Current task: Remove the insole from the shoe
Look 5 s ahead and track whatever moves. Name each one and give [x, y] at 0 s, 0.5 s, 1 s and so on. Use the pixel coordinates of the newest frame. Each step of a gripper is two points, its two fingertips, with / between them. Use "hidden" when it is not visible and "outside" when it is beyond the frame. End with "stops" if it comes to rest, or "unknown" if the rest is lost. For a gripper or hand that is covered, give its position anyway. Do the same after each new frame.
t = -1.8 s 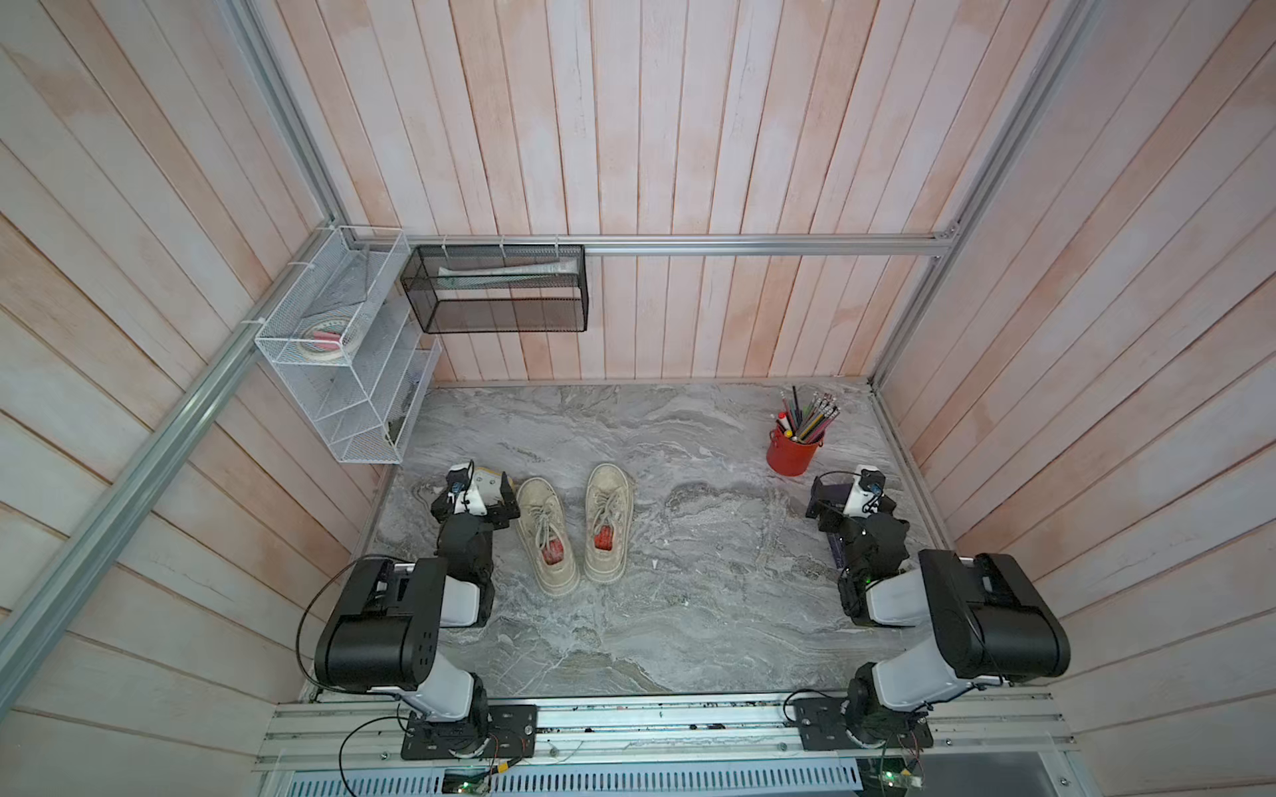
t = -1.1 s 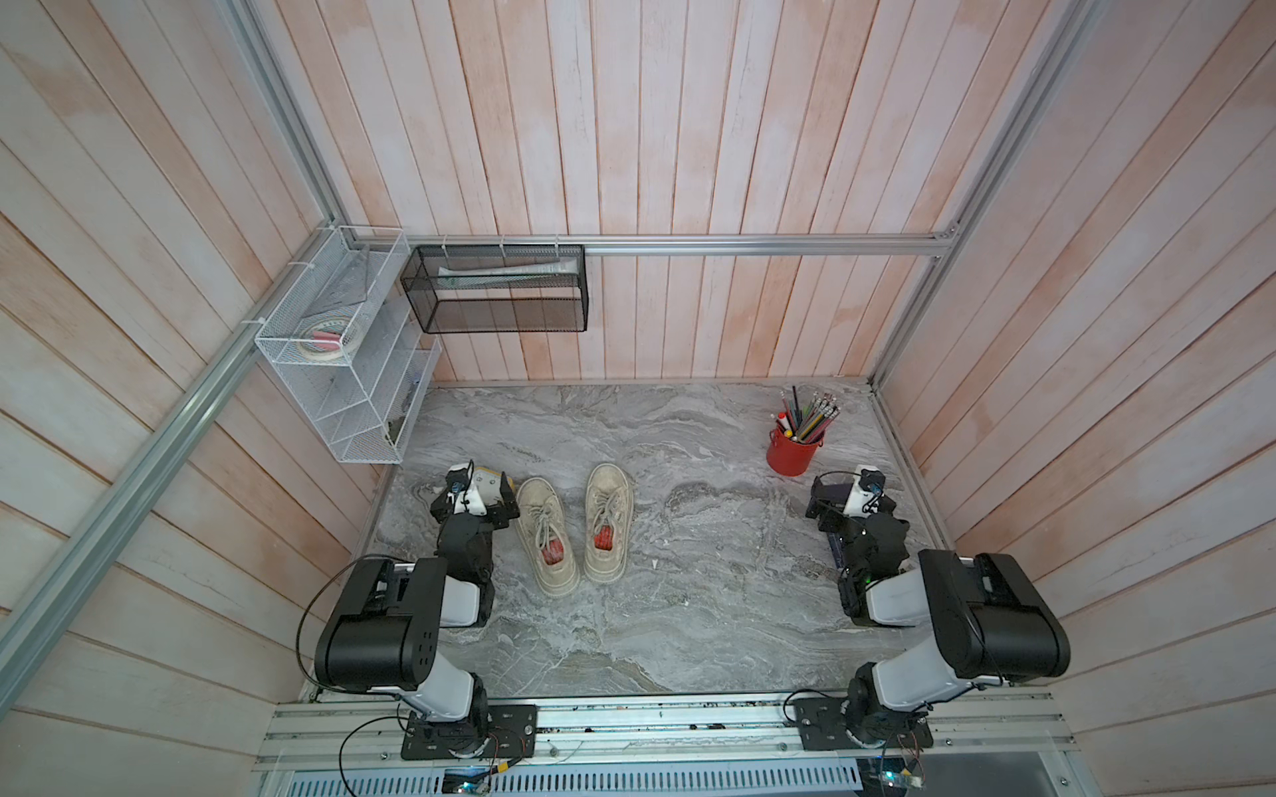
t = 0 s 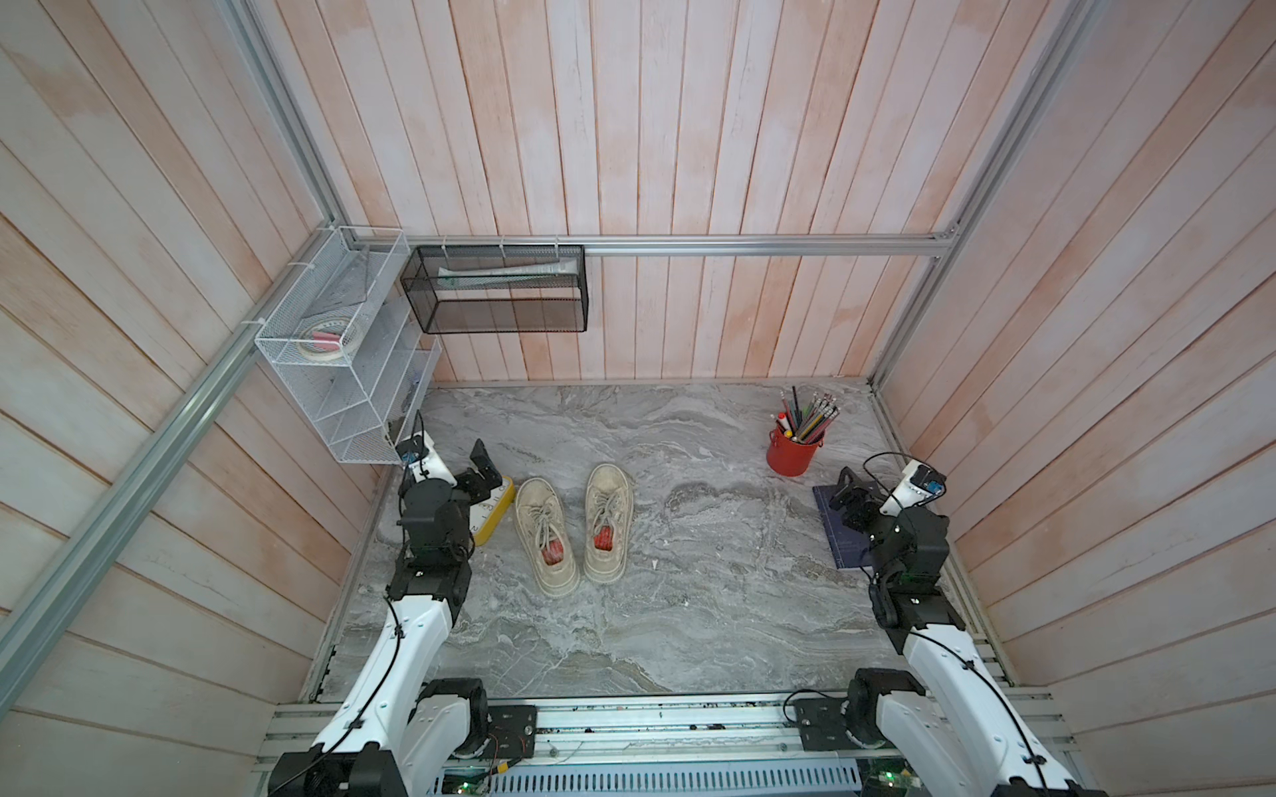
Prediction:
beige sneaker with red insole: [608, 522] [608, 522] [608, 522] [608, 522] [608, 522] [609, 523] [651, 536] stops
robot's left gripper: [430, 463]/[480, 442] [503, 486]/[549, 468] [538, 512]/[579, 494] [572, 525]/[609, 518] [579, 537]/[603, 535] [597, 544]/[600, 544] [649, 559]/[651, 559] [644, 550]/[668, 549] [603, 525]/[626, 523] [645, 531]/[667, 538] [647, 550]/[664, 559]
robot's right gripper: [847, 469]/[891, 489] [804, 496]/[830, 518] [697, 514]/[727, 529] [705, 518]/[733, 535] [718, 526]/[746, 544] [725, 530]/[753, 549] [729, 531]/[757, 550] [733, 530]/[764, 546] [724, 513]/[753, 524] [729, 525]/[751, 538] [740, 531]/[762, 544]

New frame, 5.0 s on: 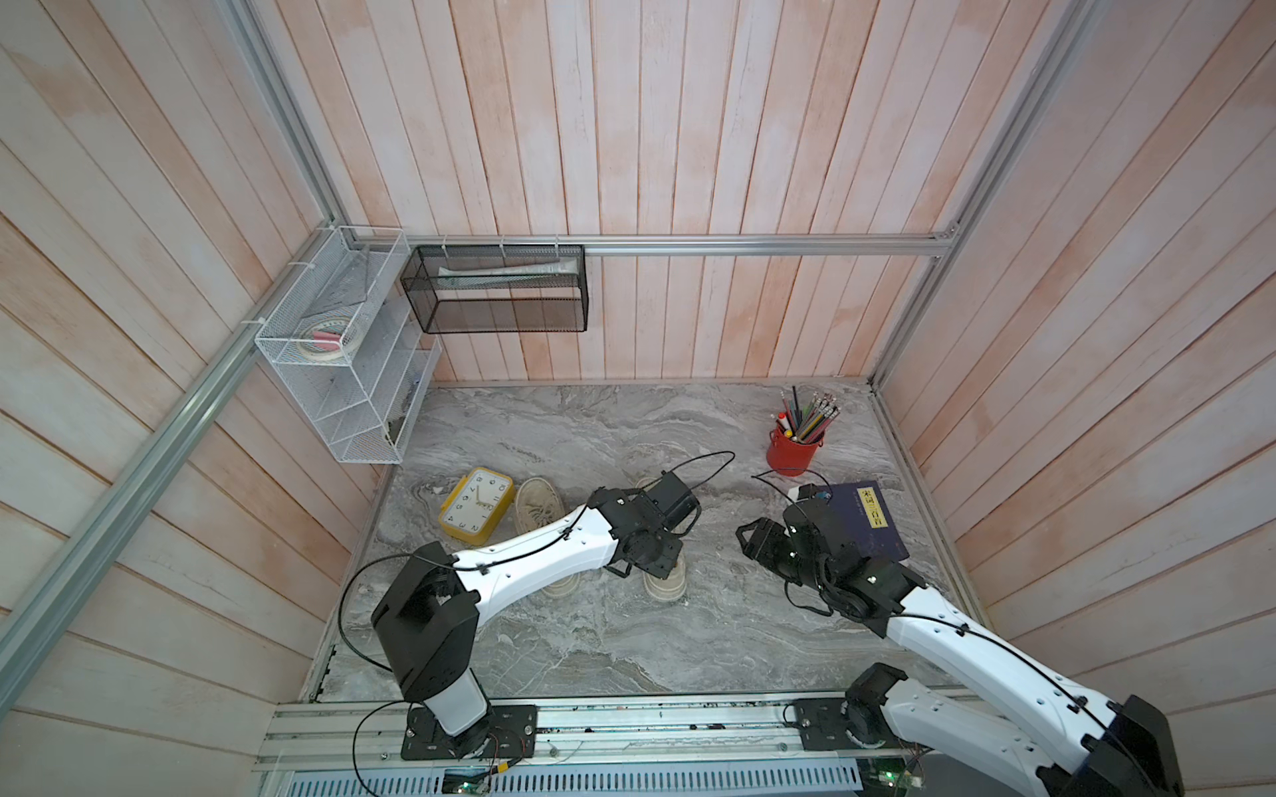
robot's left gripper: [647, 550]/[665, 559] [650, 546]/[659, 551] [656, 536]/[657, 536] [649, 529]/[650, 529] [651, 529]/[652, 529] [651, 527]/[652, 527] [641, 527]/[657, 526] [622, 540]/[645, 536] [624, 539]/[645, 534] [612, 542]/[633, 536] [605, 550]/[625, 543]
robot's right gripper: [739, 530]/[761, 544] [747, 530]/[769, 544] [751, 531]/[773, 545] [713, 537]/[728, 541] [669, 537]/[684, 537] [662, 536]/[672, 536] [663, 529]/[664, 529] [667, 517]/[668, 517] [665, 490]/[666, 490] [649, 476]/[650, 476] [617, 480]/[624, 480]

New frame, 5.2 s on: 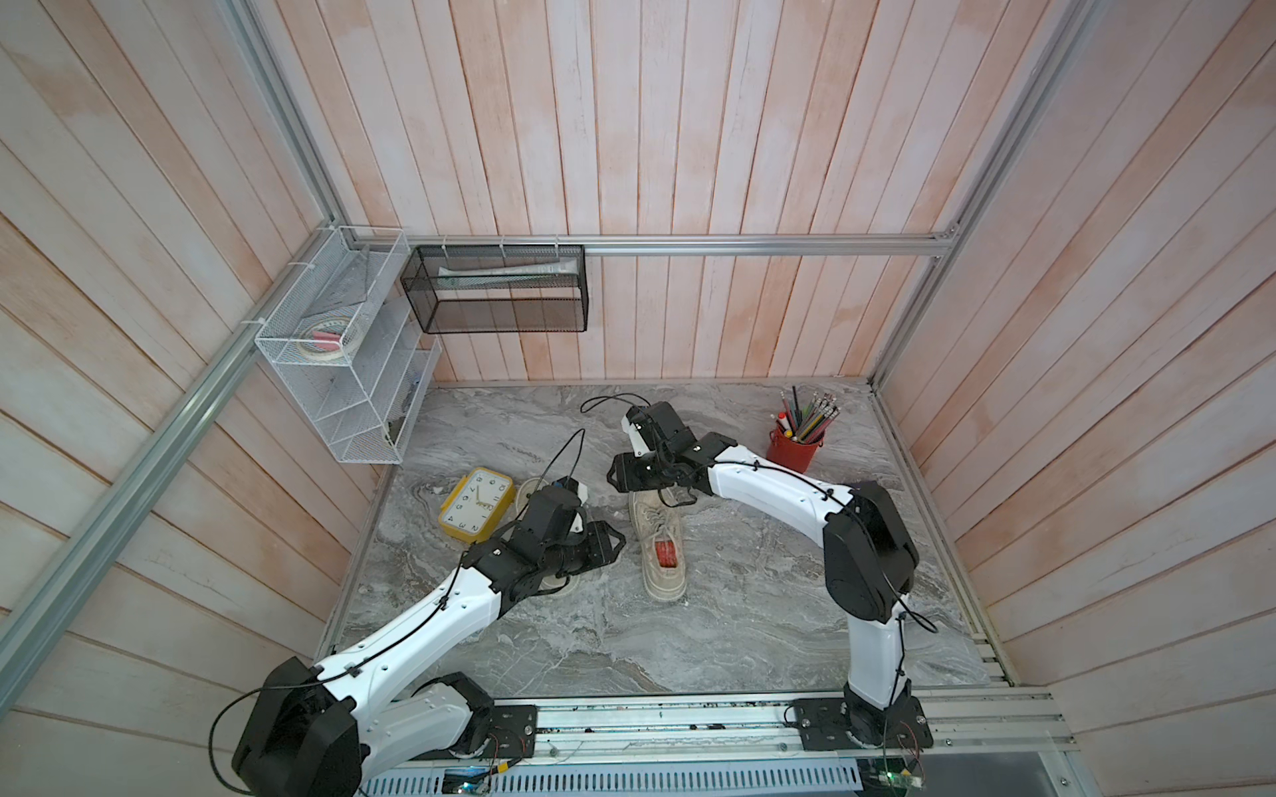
robot's left gripper: [605, 547]/[625, 540] [611, 547]/[631, 540] [617, 548]/[636, 541] [632, 568]/[651, 563] [642, 569]/[661, 563] [648, 565]/[662, 560] [645, 566]/[658, 561] [609, 554]/[623, 549] [616, 538]/[632, 544] [632, 541]/[644, 554] [637, 543]/[639, 545]
robot's right gripper: [608, 478]/[628, 476] [655, 491]/[675, 489] [664, 547]/[679, 548] [657, 548]/[664, 548] [658, 531]/[659, 531] [664, 490]/[665, 490] [663, 466]/[664, 466] [620, 471]/[632, 470] [649, 438]/[678, 434] [735, 497]/[762, 505] [739, 494]/[765, 503]

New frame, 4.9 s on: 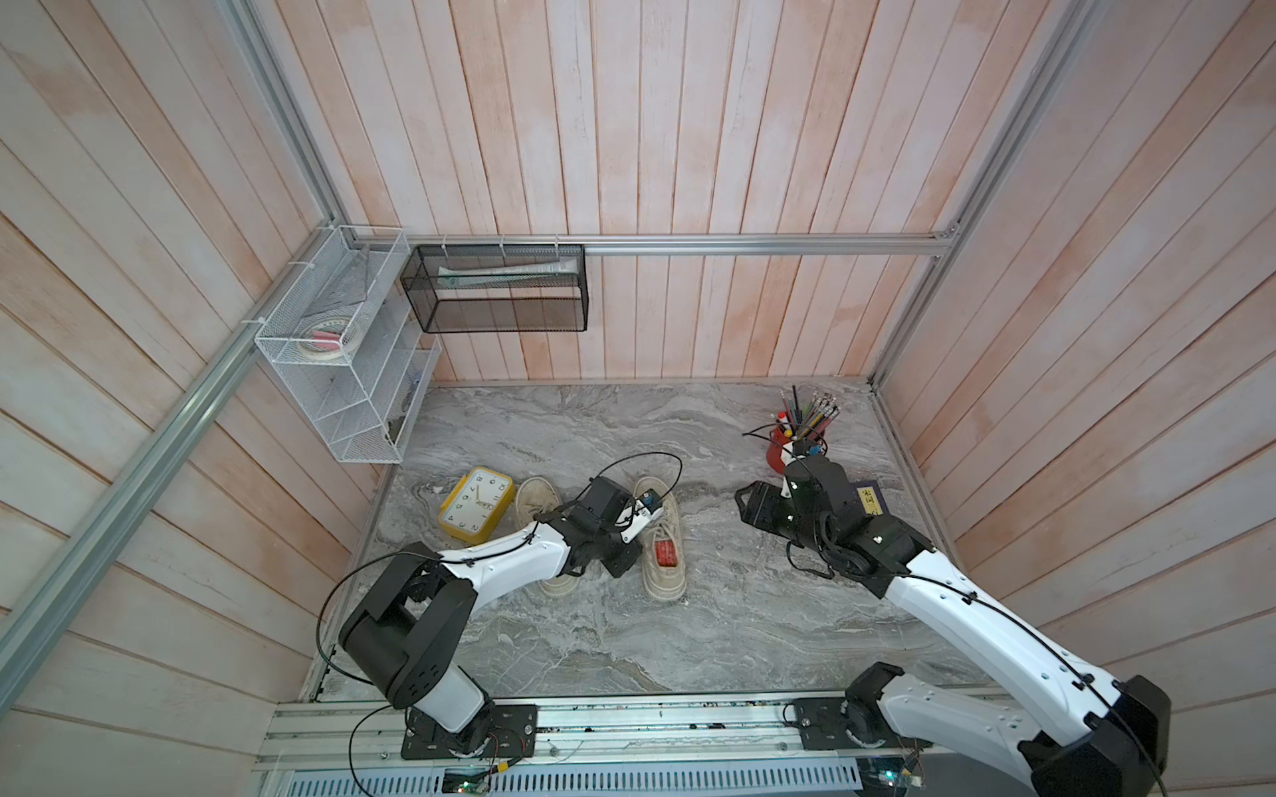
beige sneaker with red insole: [660, 538] [660, 538] [660, 538] [660, 538] [660, 538] [660, 538] [660, 538] [667, 529] [672, 524] stops
robot's left gripper: [634, 544]/[638, 550] [650, 532]/[650, 532] [691, 518]/[691, 518] [704, 492]/[718, 472] [606, 474]/[627, 454] [576, 537]/[599, 517] [585, 542]/[607, 526] [603, 521]/[629, 511] [617, 489]/[644, 480] [620, 500]/[645, 493] [624, 505]/[643, 501]
robot's right gripper: [737, 494]/[763, 503] [742, 492]/[768, 502] [744, 494]/[770, 503] [744, 497]/[769, 507] [676, 519]/[694, 537] [651, 526]/[658, 555] [668, 509]/[671, 536] [684, 492]/[688, 517] [680, 501]/[686, 524] [680, 497]/[685, 516] [674, 484]/[678, 499]

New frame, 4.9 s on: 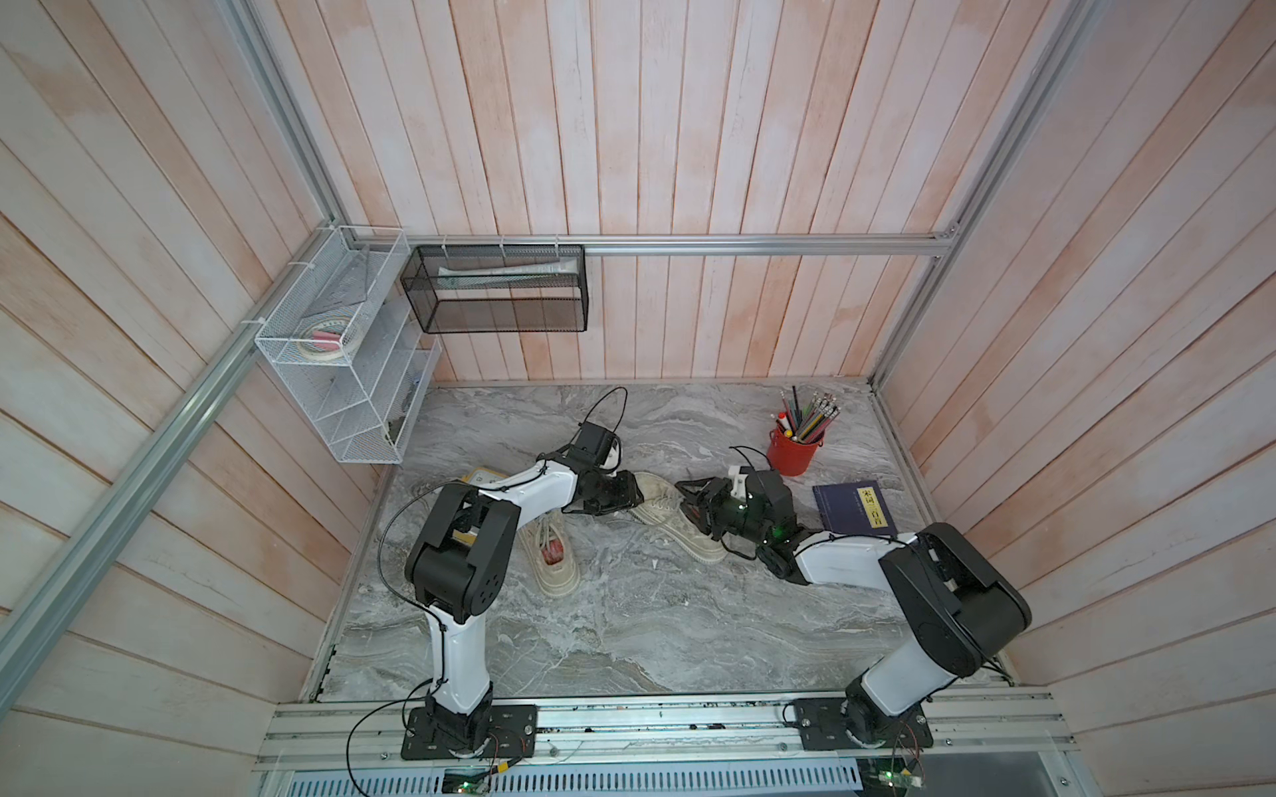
beige sneaker with red insole: [676, 518] [676, 516] [680, 512] [680, 513] [678, 516] [678, 516] [676, 516] [660, 519] stops
robot's left gripper: [624, 505]/[643, 501] [626, 507]/[645, 503] [625, 509]/[643, 506] [627, 510]/[644, 510] [626, 509]/[643, 509] [625, 500]/[646, 499] [607, 487]/[628, 482] [596, 530]/[616, 521] [617, 551]/[636, 543] [634, 559]/[654, 551] [634, 536]/[649, 533]
robot's right gripper: [677, 485]/[680, 501] [668, 479]/[672, 497] [664, 457]/[673, 476] [681, 412]/[701, 430] [688, 413]/[709, 423] [712, 498]/[733, 491] [704, 517]/[715, 512] [692, 518]/[692, 518] [663, 531]/[672, 532] [691, 531]/[708, 536] [676, 532]/[694, 537]

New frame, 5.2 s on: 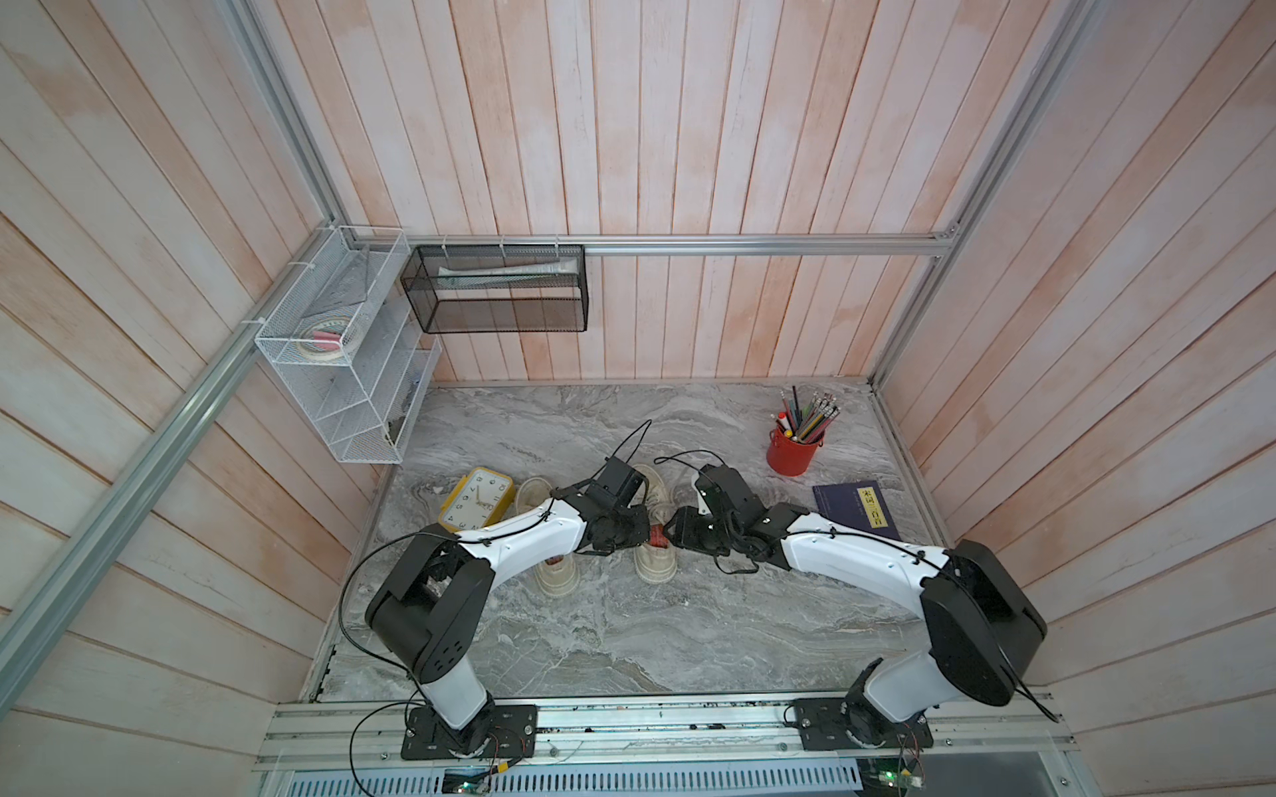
robot's left gripper: [638, 535]/[643, 534] [643, 529]/[644, 529] [656, 538]/[657, 538] [657, 540]/[658, 540] [657, 540]/[657, 540] [655, 540]/[656, 540] [654, 540]/[655, 540] [637, 528]/[660, 528] [646, 566]/[682, 582] [645, 557]/[680, 574] [642, 553]/[673, 569]

